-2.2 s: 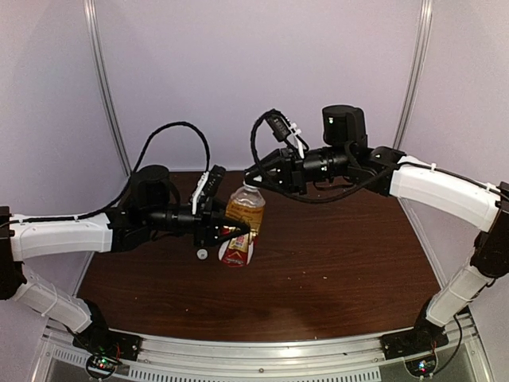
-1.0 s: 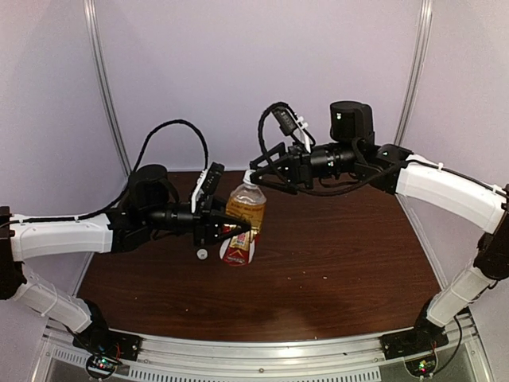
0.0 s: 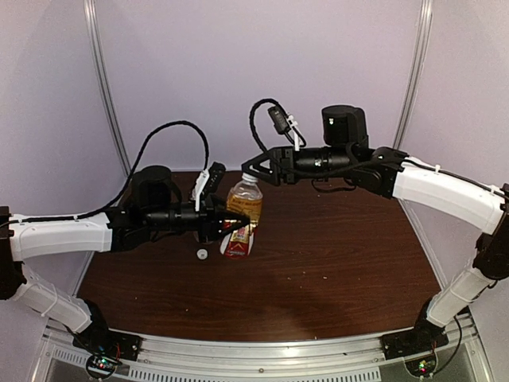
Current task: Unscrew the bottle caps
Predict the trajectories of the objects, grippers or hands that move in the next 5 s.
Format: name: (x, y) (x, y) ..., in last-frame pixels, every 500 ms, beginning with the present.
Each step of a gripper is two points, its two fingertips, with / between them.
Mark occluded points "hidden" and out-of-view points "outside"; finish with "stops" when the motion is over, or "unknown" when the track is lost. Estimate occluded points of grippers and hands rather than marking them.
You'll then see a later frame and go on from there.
robot's right gripper: (242, 168)/(253, 166) (242, 172)/(248, 171) (242, 172)/(246, 170) (245, 180)/(243, 175) (246, 186)/(242, 178) (251, 178)/(249, 164) (244, 151)/(257, 149) (235, 165)/(246, 165) (237, 166)/(244, 165) stops

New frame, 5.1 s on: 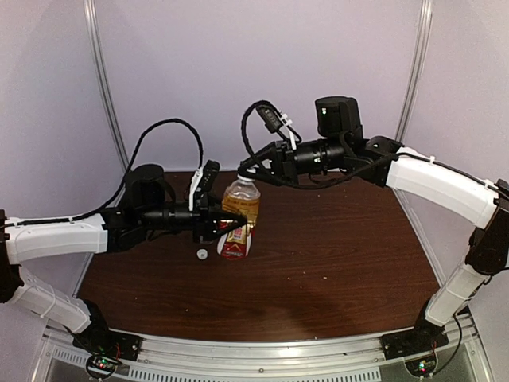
tea bottle with red and gold label: (239, 216) (237, 225) (238, 222) (239, 219) (239, 218) (238, 216) (238, 222) (238, 227) (238, 224) (239, 219) (239, 216)
robot's left gripper: (243, 212)/(245, 221) (245, 225)/(242, 234) (246, 220)/(243, 230) (244, 213)/(245, 222) (242, 209)/(245, 217) (241, 210)/(244, 218) (244, 215)/(245, 224) (246, 225)/(243, 234) (246, 220)/(243, 230) (245, 215)/(245, 224) (243, 213)/(245, 222)
robot's right gripper: (239, 173)/(241, 169) (243, 188)/(238, 179) (244, 193)/(239, 178) (243, 165)/(252, 157) (239, 166)/(249, 163) (238, 170)/(243, 169) (241, 177)/(242, 172) (247, 188)/(243, 179) (252, 187)/(247, 172) (251, 166)/(255, 155) (236, 162)/(248, 158)

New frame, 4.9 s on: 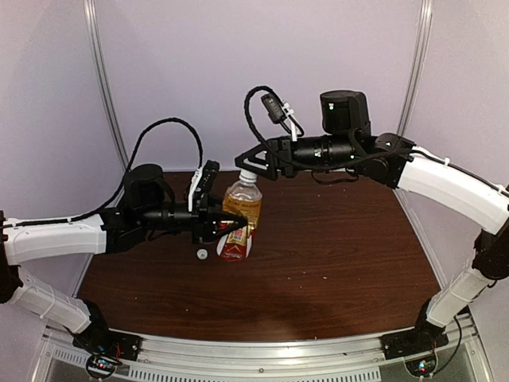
tea bottle with red and gold label: (239, 216) (239, 216) (239, 218) (239, 229) (238, 228) (239, 224) (241, 221) stops
robot's left gripper: (243, 213)/(245, 222) (242, 211)/(244, 220) (242, 211)/(244, 220) (246, 223)/(243, 233) (246, 223)/(243, 233) (247, 218)/(244, 227) (246, 215)/(246, 224) (243, 212)/(245, 220) stops
robot's right gripper: (236, 162)/(248, 158) (236, 169)/(244, 166) (238, 170)/(242, 167) (243, 185)/(240, 177) (246, 192)/(242, 180) (252, 190)/(248, 172) (242, 161)/(253, 154) (238, 166)/(247, 163) (239, 168)/(246, 166) (239, 172)/(245, 170) (242, 174)/(246, 171)

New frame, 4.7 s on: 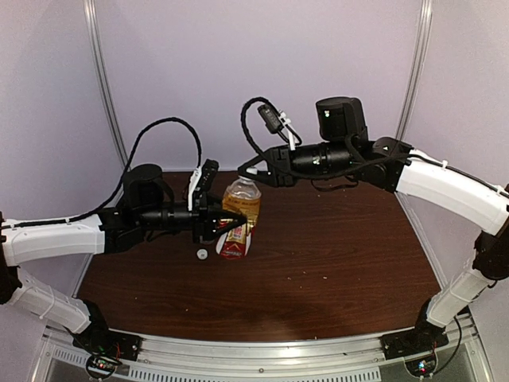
tea bottle with red and gold label: (239, 216) (240, 221) (240, 227) (240, 225) (241, 218) (241, 213) (240, 213) (239, 218) (238, 228) (240, 222) (242, 216)
robot's left gripper: (242, 211)/(244, 220) (242, 214)/(244, 222) (247, 223)/(244, 232) (247, 223)/(245, 232) (247, 213)/(247, 222) (243, 209)/(246, 217) (241, 209)/(245, 217) (242, 211)/(245, 219) (245, 224)/(242, 233) (245, 219)/(243, 228) (245, 212)/(247, 220)
robot's right gripper: (240, 172)/(245, 170) (243, 176)/(246, 172) (246, 186)/(242, 179) (246, 185)/(242, 174) (249, 176)/(251, 165) (242, 158)/(254, 156) (237, 169)/(244, 168) (238, 173)/(241, 169) (242, 187)/(238, 179) (247, 190)/(245, 175) (247, 161)/(257, 155)

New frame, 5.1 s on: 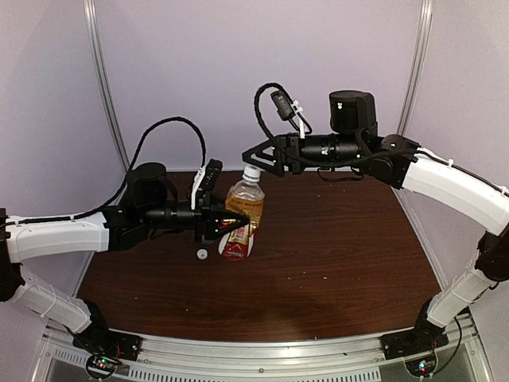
tea bottle with red and gold label: (243, 215) (242, 214) (242, 215) (241, 219) (240, 234) (239, 234) (240, 229) (241, 223) (241, 219) (241, 219) (239, 224)
white bottle cap: (252, 170) (251, 170) (251, 169) (252, 173) (254, 185) (253, 185) (251, 180) (251, 174) stops
robot's left gripper: (245, 212)/(247, 220) (243, 212)/(246, 219) (242, 211)/(246, 219) (243, 212)/(246, 220) (246, 229)/(244, 238) (246, 229)/(244, 237) (246, 224)/(244, 233) (245, 218)/(245, 227) (245, 212)/(246, 221) (244, 213)/(246, 222) (245, 221)/(244, 230)
robot's right gripper: (243, 157)/(255, 153) (238, 166)/(248, 164) (239, 168)/(247, 167) (241, 172)/(245, 169) (248, 189)/(245, 181) (249, 190)/(245, 180) (250, 194)/(246, 180) (251, 175)/(254, 164) (243, 171)/(253, 166) (245, 171)/(249, 169) (250, 180)/(249, 173)

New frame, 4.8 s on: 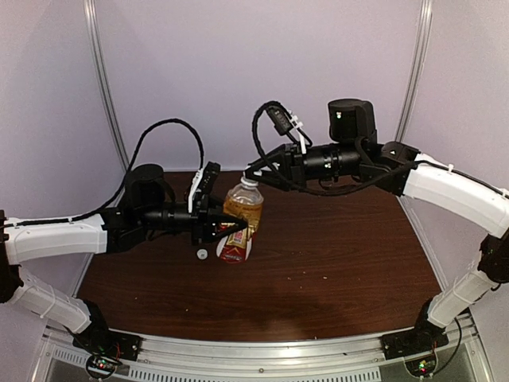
tea bottle with red and gold label: (240, 220) (232, 224) (209, 203) (187, 183) (180, 179) (185, 182) (208, 198) (218, 208) (226, 216) (229, 215) (244, 206)
white bottle cap: (253, 173) (256, 185) (254, 214) (253, 242) (246, 255) (243, 258) stops
robot's left gripper: (244, 216)/(246, 224) (244, 227)/(240, 237) (205, 183)/(211, 191) (180, 173)/(190, 179) (176, 173)/(187, 179) (178, 174)/(190, 181) (206, 189)/(214, 199) (226, 206)/(231, 218) (228, 209)/(233, 220) (226, 204)/(234, 224) (196, 181)/(216, 202)
robot's right gripper: (246, 175)/(248, 171) (261, 177)/(257, 170) (268, 192)/(272, 188) (250, 242)/(255, 238) (239, 254)/(247, 247) (244, 236)/(260, 220) (250, 181)/(262, 162) (236, 172)/(244, 158) (229, 182)/(233, 174) (230, 183)/(232, 177) (246, 180)/(253, 174)

